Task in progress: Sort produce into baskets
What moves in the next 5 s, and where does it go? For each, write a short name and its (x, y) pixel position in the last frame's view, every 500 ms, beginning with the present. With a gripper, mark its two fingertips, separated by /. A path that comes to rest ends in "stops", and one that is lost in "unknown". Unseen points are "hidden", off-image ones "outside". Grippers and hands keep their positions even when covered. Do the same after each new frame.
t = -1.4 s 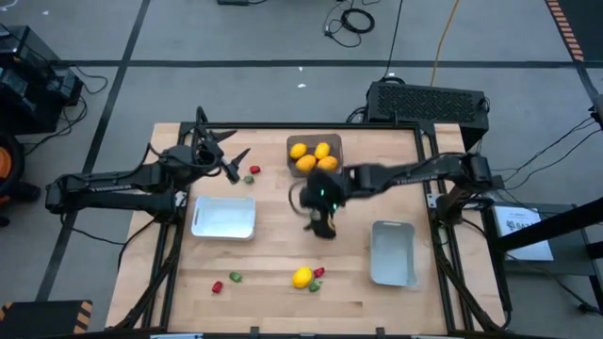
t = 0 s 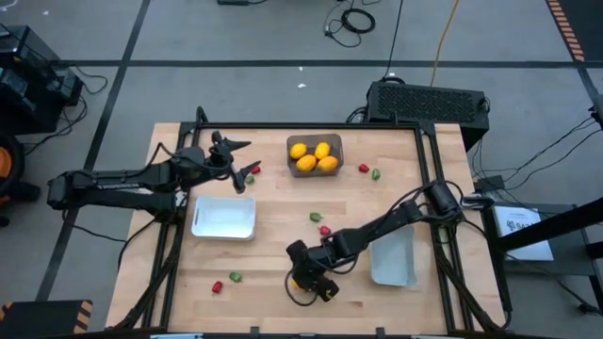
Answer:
yellow lemon: (301, 277) hidden hidden (288, 218) (309, 166) (312, 151) stops
robot's left gripper: (252, 143)/(261, 161) (252, 142)/(261, 161) (252, 142)/(261, 160) (252, 142)/(261, 160) (252, 142)/(261, 161) (253, 142)/(262, 161) (253, 142)/(262, 161) (253, 143)/(262, 161) (262, 165)/(264, 186) (294, 188)/(291, 210) (317, 203)/(313, 222)
robot's right gripper: (305, 291)/(292, 273) (303, 287)/(293, 269) (301, 284)/(294, 272) (289, 232)/(284, 218) (306, 155)/(311, 143) (309, 144)/(317, 132) (310, 145)/(319, 133) (335, 167)/(344, 155) (343, 207)/(349, 189) (341, 237)/(347, 218) (337, 244)/(342, 226)

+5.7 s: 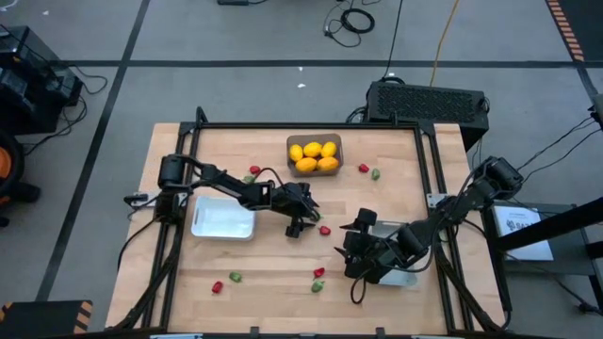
green pepper: (316, 217) (315, 216) (315, 216) (311, 214) (292, 207) (239, 211) hidden hidden (233, 228) stops
robot's left gripper: (319, 207)/(315, 224) (319, 208)/(316, 222) (318, 210)/(316, 220) (316, 212)/(315, 218) (292, 207)/(291, 213) (237, 211)/(238, 216) (228, 214)/(230, 221) (228, 219)/(230, 231) (237, 261)/(231, 274) (238, 265)/(233, 278) (236, 270)/(231, 282)

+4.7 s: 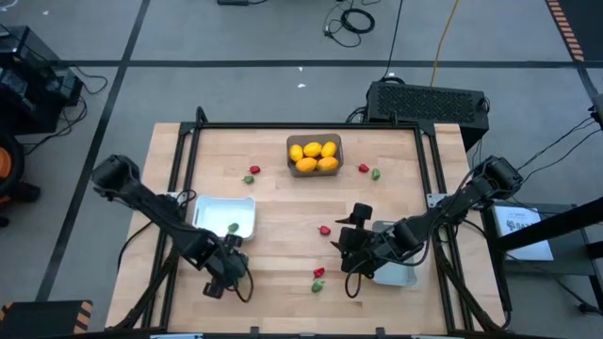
robot's left gripper: (239, 268)/(234, 280) (237, 270)/(232, 282) (235, 272)/(231, 282) (234, 272)/(232, 278) (237, 215)/(236, 221) (229, 208)/(230, 214) (231, 204)/(231, 219) (241, 173)/(243, 187) (242, 168)/(249, 177) (245, 173)/(255, 179) (249, 174)/(256, 183)
robot's right gripper: (331, 240)/(336, 222) (331, 240)/(336, 222) (331, 240)/(336, 222) (331, 240)/(336, 222) (331, 240)/(336, 222) (331, 240)/(336, 222) (331, 241)/(336, 222) (331, 240)/(336, 221) (336, 238)/(340, 219) (344, 238)/(346, 220) (337, 235)/(339, 217)

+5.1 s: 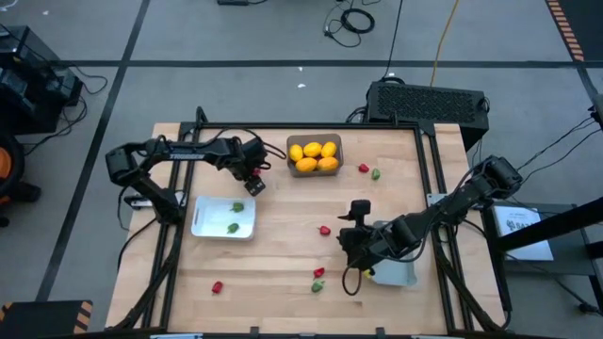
green pepper: (233, 228) (239, 218) (250, 207) (249, 208) (249, 208) (249, 208) (249, 208) (249, 208) (246, 210) (244, 214) hidden
green pepper: hidden hidden hidden hidden hidden hidden hidden (226, 187) (220, 193) (213, 202) hidden
white basket: (223, 218) (228, 209) (227, 203) (225, 203) (225, 203) (225, 203) (225, 203) (224, 203) (220, 208) (218, 215) (218, 217)
robot's left gripper: (249, 175)/(256, 184) (247, 177)/(253, 187) (247, 180)/(249, 185) (246, 178)/(248, 181) (239, 179)/(240, 182) (225, 196)/(228, 200) (226, 183)/(231, 194) (223, 163)/(229, 173) (211, 171)/(219, 180) (204, 185)/(211, 195) (202, 181)/(209, 192)

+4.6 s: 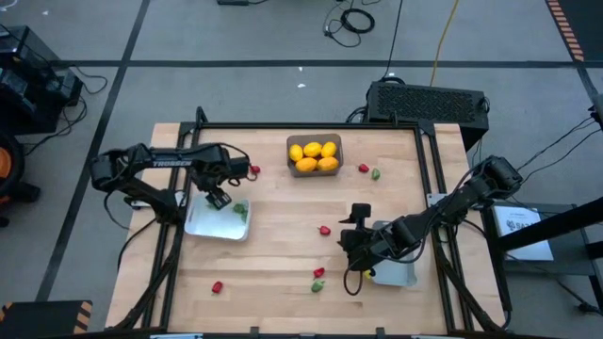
robot's left gripper: (201, 188)/(209, 198) (208, 177)/(214, 188) (279, 219)/(281, 233) (307, 272)/(307, 287) (316, 286)/(321, 300) (315, 283)/(321, 296) (316, 283)/(322, 296) (318, 278)/(323, 292) (320, 282)/(322, 291) (303, 272)/(304, 278) (237, 222)/(241, 227)
robot's right gripper: (338, 240)/(339, 222) (333, 245)/(334, 227) (332, 249)/(332, 230) (332, 249)/(333, 230) (341, 267)/(342, 247) (345, 274)/(345, 254) stops

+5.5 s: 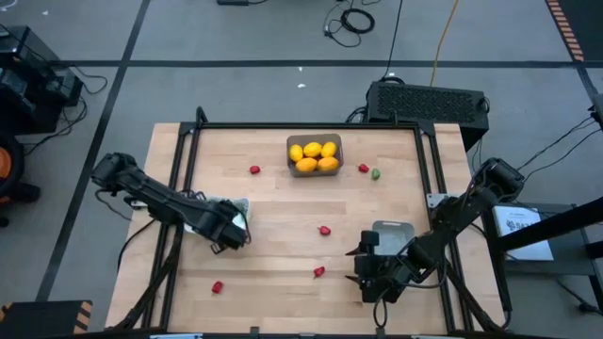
green pepper: (376, 174) (376, 174) (376, 174) (376, 174) hidden hidden hidden hidden (335, 189) (330, 208) (323, 238)
robot's left gripper: (208, 220)/(211, 224) (211, 214)/(216, 224) (239, 189)/(246, 202) (277, 172)/(281, 186) (264, 163)/(269, 177) (273, 170)/(275, 186) (272, 169)/(275, 185) (272, 170)/(275, 185) (277, 184)/(277, 200) (297, 216)/(293, 230) (318, 234)/(312, 248)
robot's right gripper: (346, 275)/(346, 255) (346, 275)/(346, 255) (341, 259)/(344, 239) (364, 174)/(377, 161) (370, 167)/(384, 160) (371, 171)/(385, 166) (368, 174)/(382, 170) (371, 175)/(377, 173) (349, 183)/(353, 180) (325, 211)/(325, 208) (319, 245)/(319, 241)

